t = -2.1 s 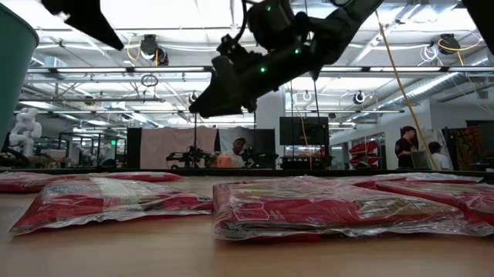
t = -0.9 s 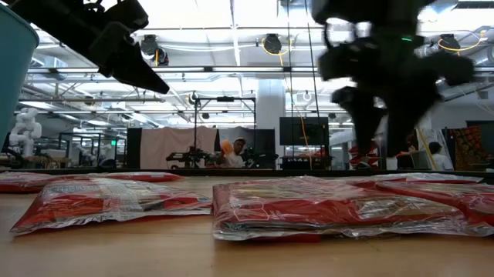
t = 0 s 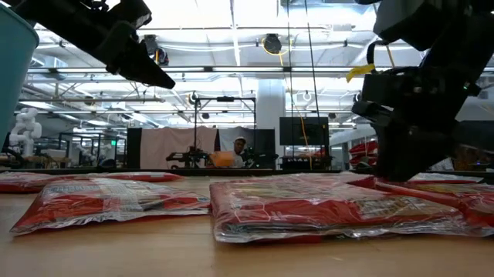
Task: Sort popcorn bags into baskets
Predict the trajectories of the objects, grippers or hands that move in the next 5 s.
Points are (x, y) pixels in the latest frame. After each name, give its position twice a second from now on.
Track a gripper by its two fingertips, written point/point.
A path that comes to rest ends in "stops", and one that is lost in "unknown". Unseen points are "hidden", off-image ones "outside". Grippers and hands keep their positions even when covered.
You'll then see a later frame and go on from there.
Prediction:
red popcorn bag: (326, 183) (289, 165) (256, 142) (242, 132) (228, 122) (189, 77) (183, 53) (177, 34) (177, 43) (171, 53) (147, 40)
red popcorn bag: (331, 210) (301, 207) stops
robot's left gripper: (174, 85)/(175, 84) (187, 60)/(187, 58) (213, 77)/(210, 76) (217, 106)/(218, 110) (215, 110)/(215, 111) (176, 66)/(176, 66) (158, 35)/(157, 35) (164, 27)/(163, 26) (164, 15)/(161, 10) (175, 3)/outside (180, 41)/(173, 31)
robot's right gripper: (378, 189)/(372, 185) (328, 152)/(328, 151) (283, 123)/(283, 123) (262, 102)/(262, 102) (256, 93)/(256, 93) (247, 73)/(249, 74) (229, 53)/(233, 57) (205, 45)/(209, 48) (204, 46)/(204, 47) (203, 45)/(204, 45) (202, 37)/(202, 38)

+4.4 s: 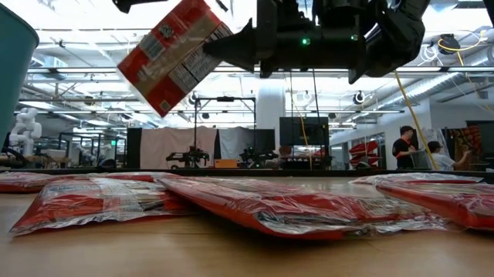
red popcorn bag: (176, 56) (152, 43) (127, 29) (108, 18) hidden hidden hidden hidden hidden hidden hidden
robot's left gripper: outside (186, 38)/(179, 27) (165, 23)/(164, 22) outside outside outside outside outside outside (160, 10)/(152, 6) (166, 29)/(160, 26)
robot's right gripper: (204, 48)/(204, 48) (202, 36)/(202, 36) (201, 37)/(202, 38) (199, 39)/(202, 44) (200, 45)/(203, 50) (200, 46)/(203, 51) (200, 46)/(203, 52) (201, 58)/(204, 64) (213, 74)/(217, 78) (275, 93)/(277, 95) (357, 117)/(358, 117)

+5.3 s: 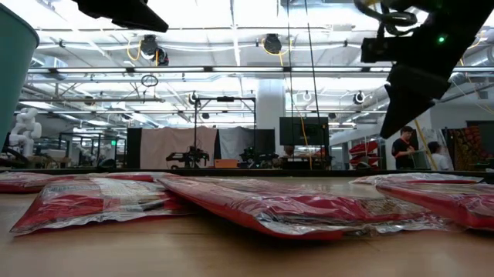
red popcorn bag: (417, 180) (417, 180) (417, 180) (415, 180) (395, 175) (340, 159) (319, 142) (307, 130) (296, 119) (274, 122) (245, 113)
robot's left gripper: (168, 28)/(161, 23) (175, 41)/(170, 38) (181, 57)/(176, 54) (181, 54)/(175, 51) (185, 45)/(180, 42) (206, 50)/(203, 48) (238, 83)/(236, 84) (261, 94)/(259, 93) (266, 92)/(264, 89) (258, 86)/(258, 85) (235, 78)/(235, 77)
robot's right gripper: (381, 130)/(384, 125) (387, 148)/(391, 136) (388, 165)/(390, 152) (394, 192)/(398, 185) (363, 181)/(364, 181) (324, 134)/(324, 134) (315, 99)/(315, 99) (302, 59)/(302, 59) (296, 53)/(296, 53) (295, 64)/(295, 66) (294, 95)/(300, 105)

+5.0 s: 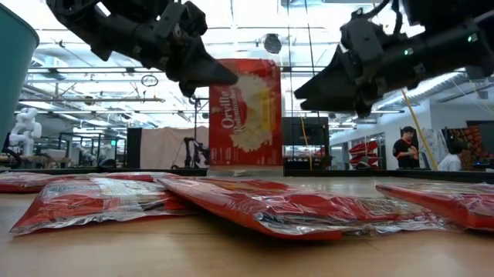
red popcorn bag: (245, 113) (250, 103) (254, 93) (259, 83) (260, 71) (258, 50) (254, 33) (248, 24) (217, 12) (156, 2) (127, 3)
robot's left gripper: (235, 78)/(235, 77) (236, 72)/(236, 71) (216, 55)/(212, 45) (173, 1)/(160, 4) (208, 5)/(198, 36) (215, 18)/(207, 43) (213, 23)/(210, 33) (219, 7)/(215, 25) (198, 13)/(198, 17) outside outside
robot's right gripper: (294, 95)/(300, 105) (251, 110)/(255, 116) (256, 95)/(257, 99) (259, 87)/(259, 90) (256, 65)/(256, 68) (248, 43)/(248, 47) (248, 33)/(248, 38) (240, 29)/(239, 33) (236, 26)/(235, 42) (237, 14)/(237, 41) (237, 23)/(238, 49)

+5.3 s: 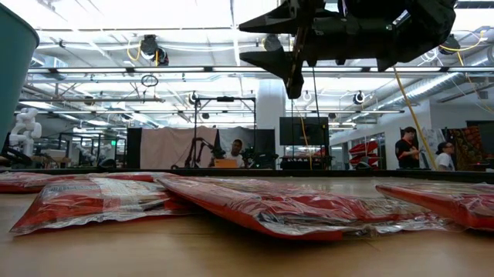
robot's left gripper: outside outside outside outside outside outside outside (148, 66)/(148, 65) (146, 96)/(148, 95) stops
robot's right gripper: (238, 28)/(238, 54) (238, 30)/(239, 56) (238, 30)/(239, 56) (238, 31)/(239, 56) (238, 30)/(239, 56) (239, 26)/(239, 51) (239, 48)/(244, 64) (217, 82)/(226, 92) (180, 125)/(190, 129) (162, 149)/(172, 152) (177, 177)/(187, 178)

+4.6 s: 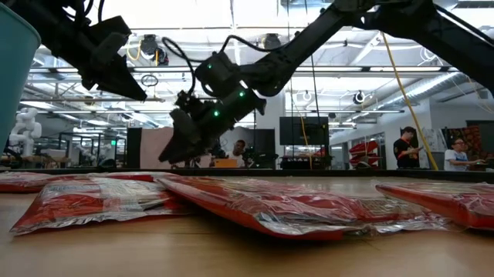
red popcorn bag: (137, 177) (137, 177) (141, 177) (145, 176) (151, 176) (157, 177) (163, 178) (162, 178) (163, 176) (164, 164) (161, 151)
robot's left gripper: (145, 98)/(147, 97) (145, 99)/(147, 98) (141, 105)/(142, 104) (129, 146)/(130, 146) (131, 146)/(133, 146) (136, 148)/(137, 148) (140, 175)/(141, 176) (147, 177)/(147, 178) (148, 176)/(149, 176) (172, 120)/(172, 119) (173, 124)/(172, 129)
robot's right gripper: (164, 153)/(174, 156) (184, 181)/(194, 182) (199, 182)/(209, 180) (188, 166)/(197, 162) (200, 182)/(210, 179) (227, 168)/(223, 157) (224, 178)/(216, 160) (225, 186)/(217, 175) (221, 182)/(221, 181) (212, 142)/(212, 142) (198, 115)/(198, 115)

